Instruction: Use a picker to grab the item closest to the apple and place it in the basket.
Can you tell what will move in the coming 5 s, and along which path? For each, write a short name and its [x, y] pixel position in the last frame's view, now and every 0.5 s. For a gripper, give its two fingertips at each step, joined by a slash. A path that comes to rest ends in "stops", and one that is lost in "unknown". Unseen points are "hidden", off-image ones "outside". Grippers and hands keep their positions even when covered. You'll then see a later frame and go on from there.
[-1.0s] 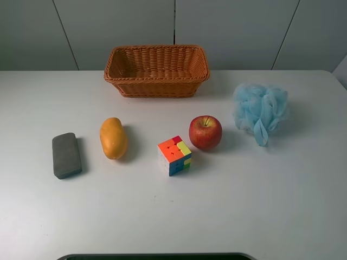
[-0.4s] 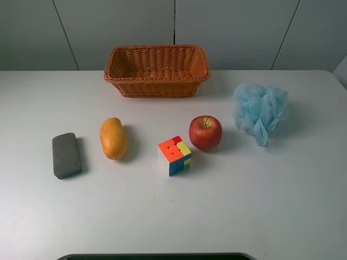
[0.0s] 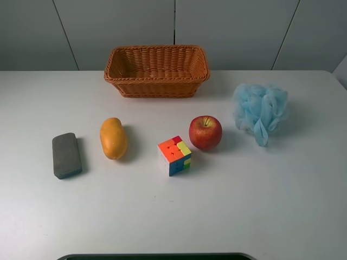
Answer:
multicolored puzzle cube: [174, 155] [174, 155] [174, 155] [174, 155] [174, 155] [174, 155] [174, 155] [174, 155] [176, 148] [176, 132] [165, 88]
black robot gripper: outside outside [39, 86]/[0, 76] [135, 107]/[109, 90] [174, 144]/[152, 122] [177, 153]/[157, 133] [179, 163]/[161, 143] [182, 172]/[166, 153] [183, 163]/[167, 144] [184, 146]/[167, 128] [175, 100]/[156, 83]

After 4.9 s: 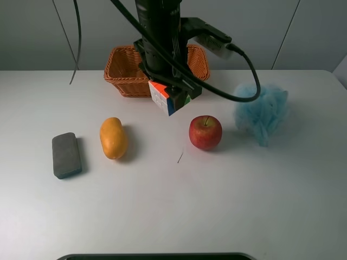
multicolored puzzle cube: [169, 95] [146, 49] [151, 50] [157, 62] [159, 70] stops
black robot gripper: [179, 108]/[159, 90] [158, 60]/[136, 47] [162, 59]/[142, 50] [166, 69]/[148, 62] [171, 71]/[145, 64] [162, 49]/[129, 42] [127, 41]/[91, 32] [39, 82]/[22, 71] outside outside outside

